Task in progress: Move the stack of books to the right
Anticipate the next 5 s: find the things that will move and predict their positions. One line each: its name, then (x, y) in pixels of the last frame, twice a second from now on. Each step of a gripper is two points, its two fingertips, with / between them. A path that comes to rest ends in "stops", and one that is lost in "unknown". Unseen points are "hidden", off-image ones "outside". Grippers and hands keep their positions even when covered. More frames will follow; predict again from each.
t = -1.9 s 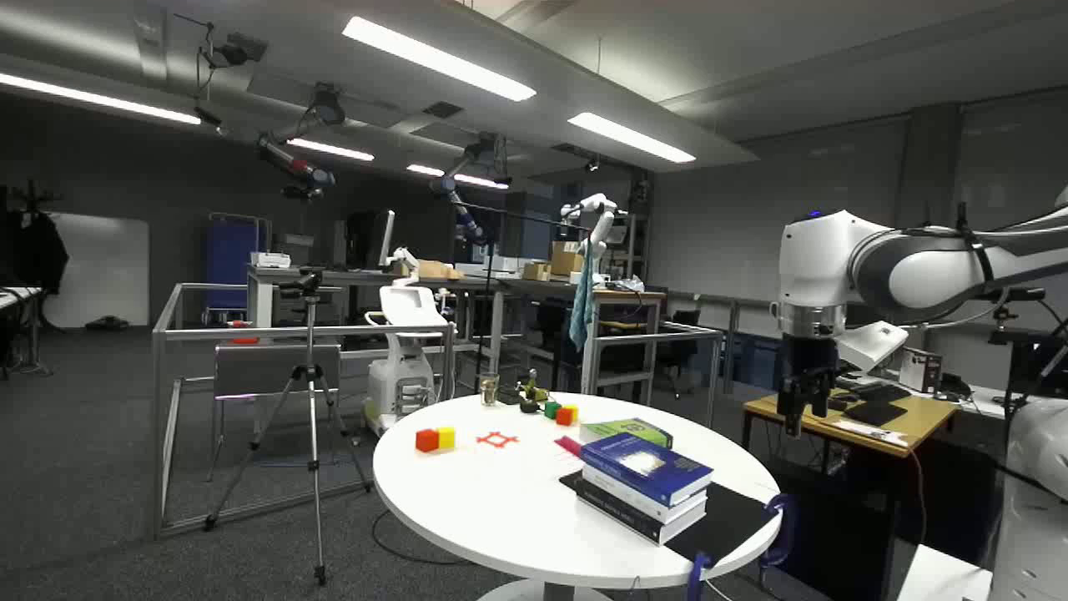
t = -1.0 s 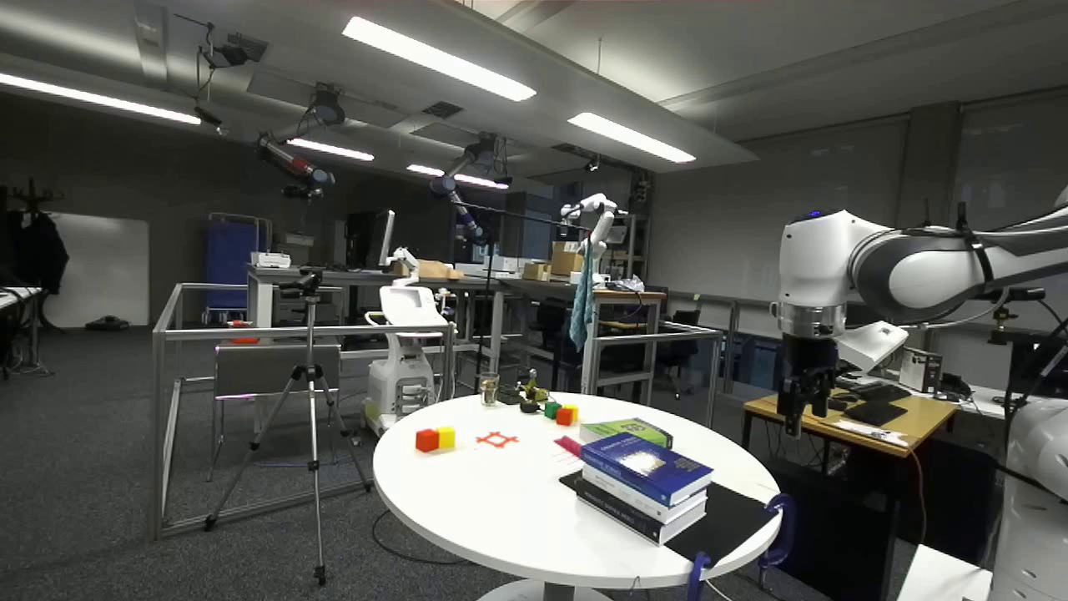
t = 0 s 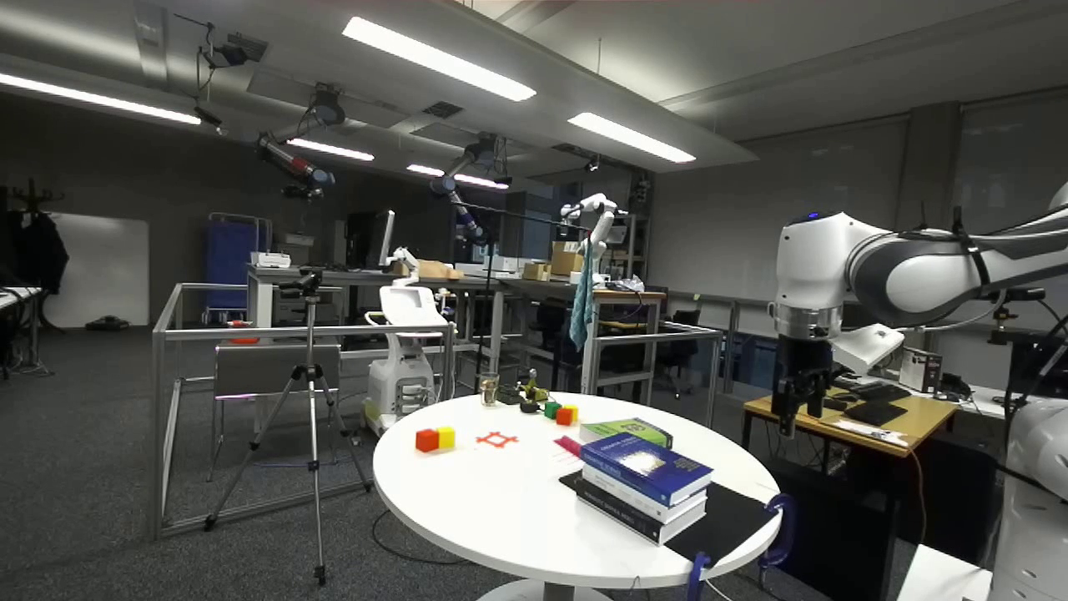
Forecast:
gripper: (811, 416)/(785, 435) (776, 433)/(739, 450) (731, 443)/(686, 451) (683, 452)/(637, 449) (640, 481)/(594, 473) (607, 483)/(564, 470) (590, 472)/(552, 456) (584, 478)/(549, 460) stops

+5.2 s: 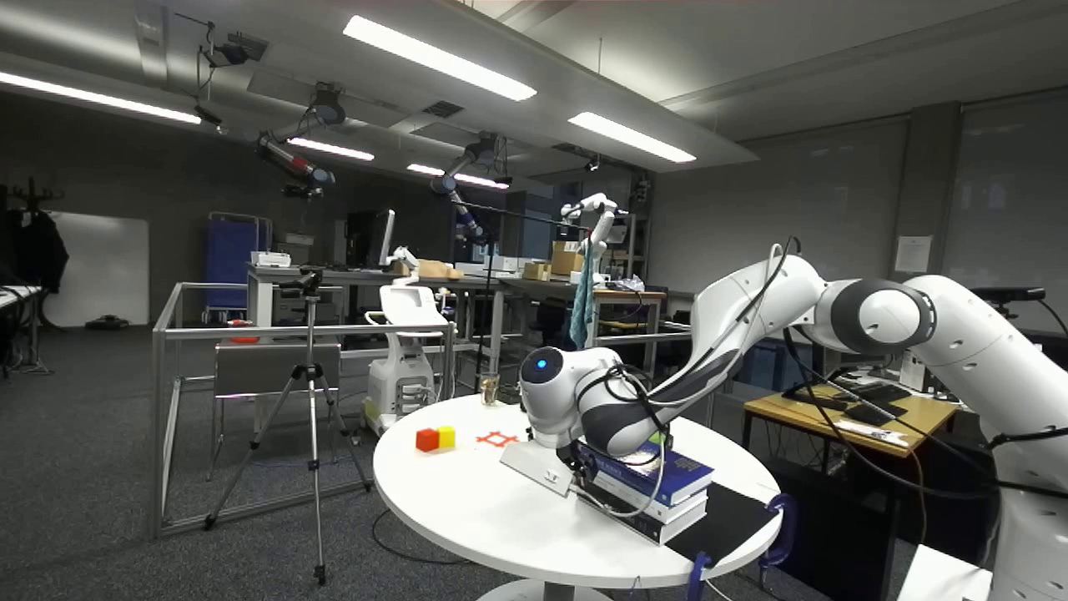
gripper: (583, 480)/(547, 461) (583, 480)/(547, 461) (583, 480)/(547, 461) (583, 480)/(547, 461) (583, 480)/(547, 461) (583, 480)/(547, 461) (583, 482)/(548, 464) (583, 487)/(549, 466) (581, 491)/(550, 468) (578, 497)/(549, 473) (579, 502)/(550, 478)

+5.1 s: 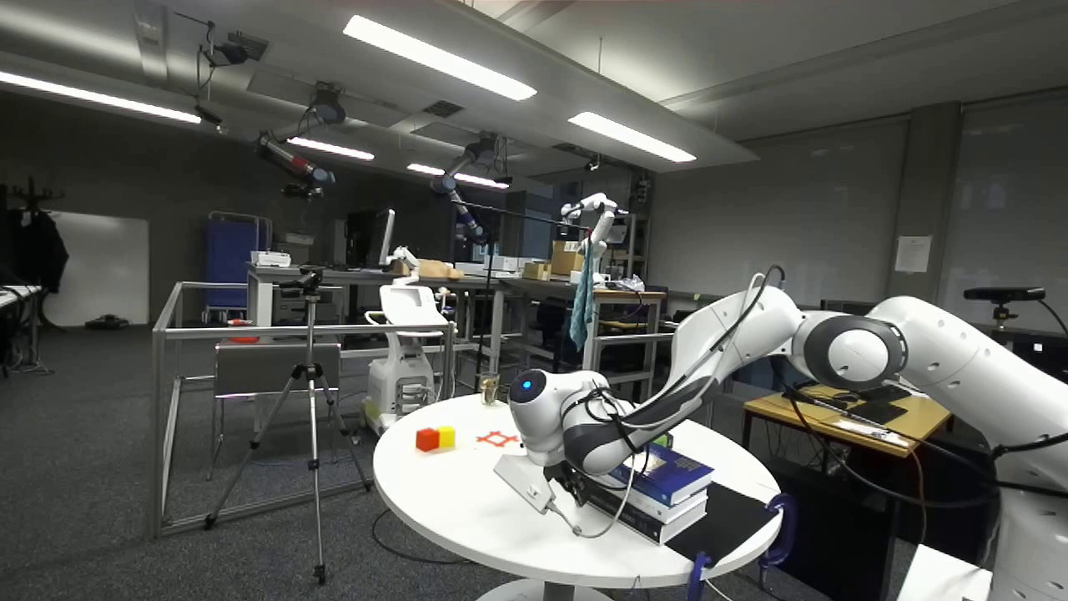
gripper: (580, 502)/(551, 479) (586, 506)/(557, 483) (590, 512)/(561, 489) (594, 515)/(565, 492) (597, 515)/(569, 493) (602, 510)/(574, 488) (604, 510)/(576, 489) (606, 516)/(578, 495) (608, 517)/(580, 496) (614, 515)/(586, 495) (619, 515)/(590, 495)

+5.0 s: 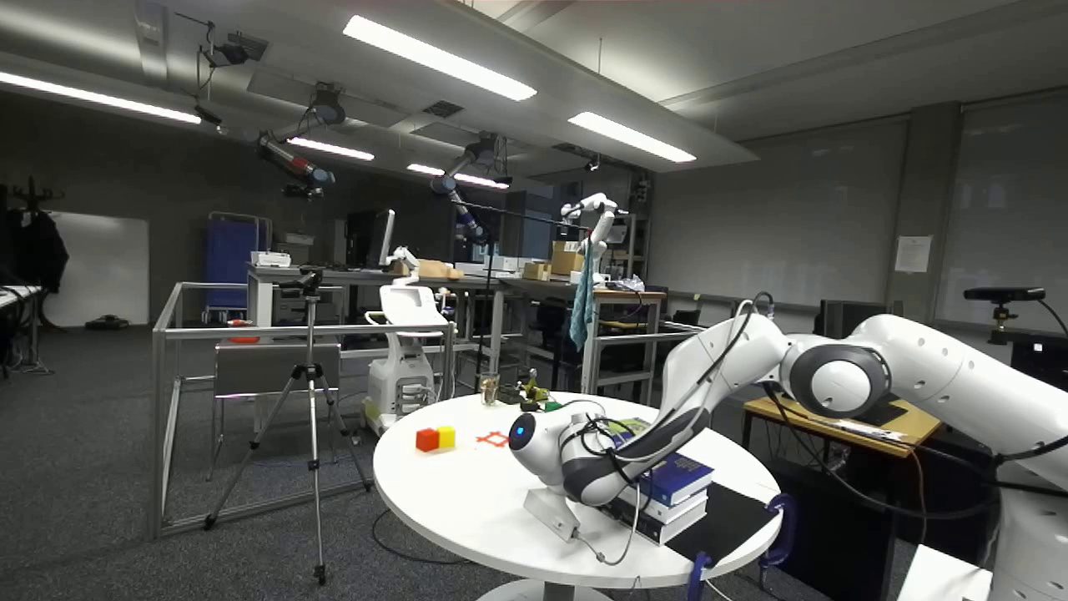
gripper: (619, 515)/(590, 495) (625, 516)/(595, 499) (627, 520)/(597, 504) (629, 518)/(599, 503) (634, 520)/(604, 505) (636, 520)/(606, 505) (637, 521)/(607, 505) (639, 521)/(610, 505) (643, 522)/(616, 505) (649, 520)/(623, 502) (652, 515)/(629, 497)

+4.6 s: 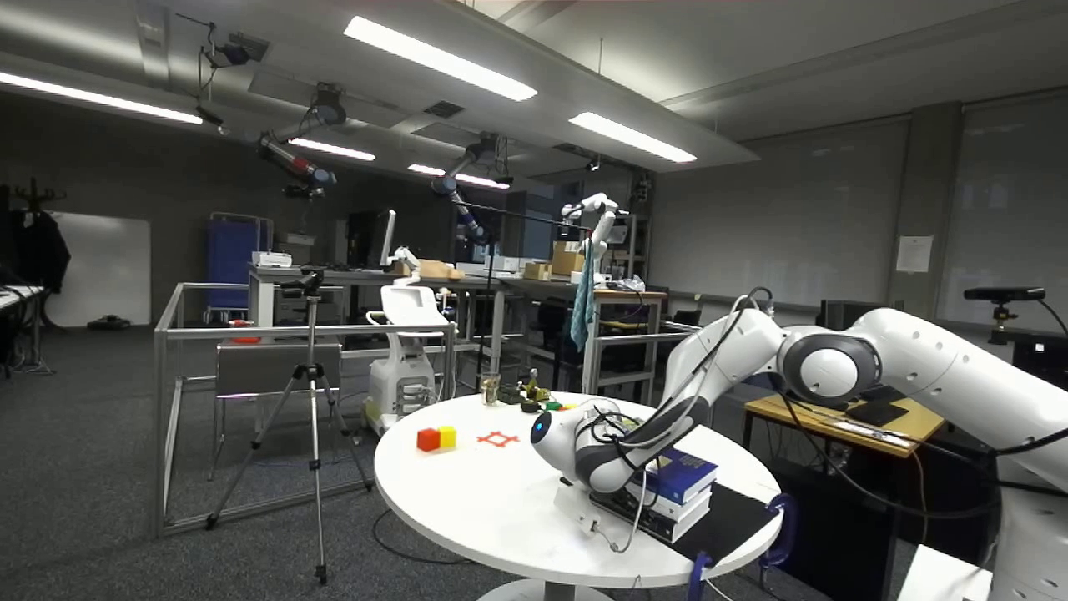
stack of books: (654, 484) (657, 483) (660, 482) (662, 481) (664, 481) (666, 481) (668, 481) (671, 479) stops
gripper: (649, 518)/(624, 500) (653, 515)/(630, 496) (655, 514)/(632, 495) (656, 513)/(634, 494) (658, 512)/(636, 494) (660, 511)/(639, 493) (662, 510)/(641, 492) (665, 509)/(644, 491) (671, 508)/(650, 490) stops

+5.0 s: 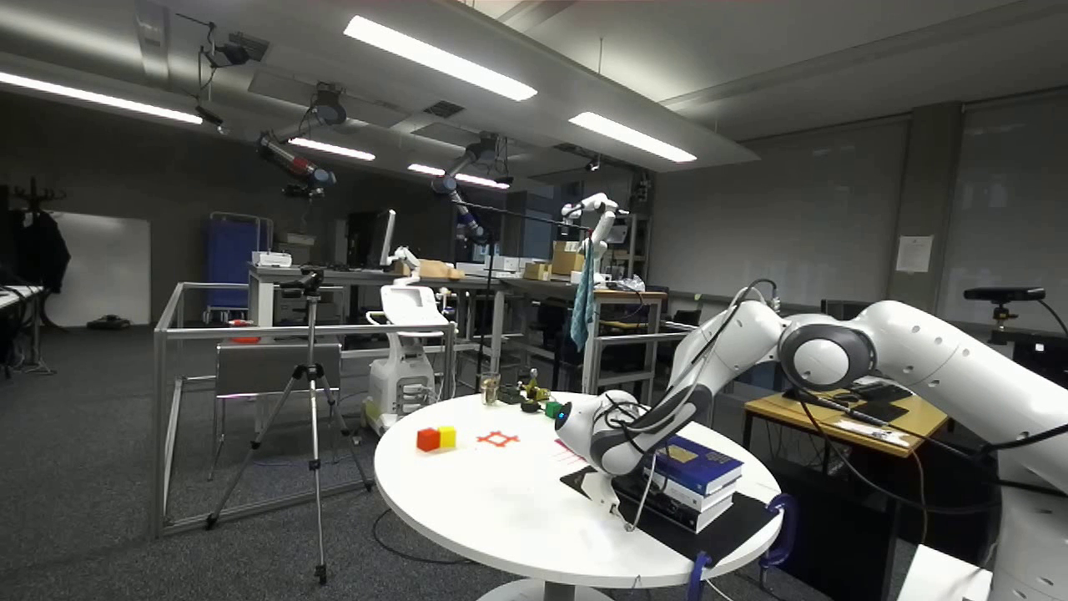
gripper: (674, 508)/(654, 490) (674, 507)/(654, 490) (672, 507)/(651, 489) (661, 505)/(640, 487) (648, 497)/(626, 478) (633, 481)/(608, 463) (619, 455)/(592, 438) (625, 438)/(593, 425) (650, 426)/(613, 419) (683, 412)/(643, 411) (708, 404)/(669, 406)

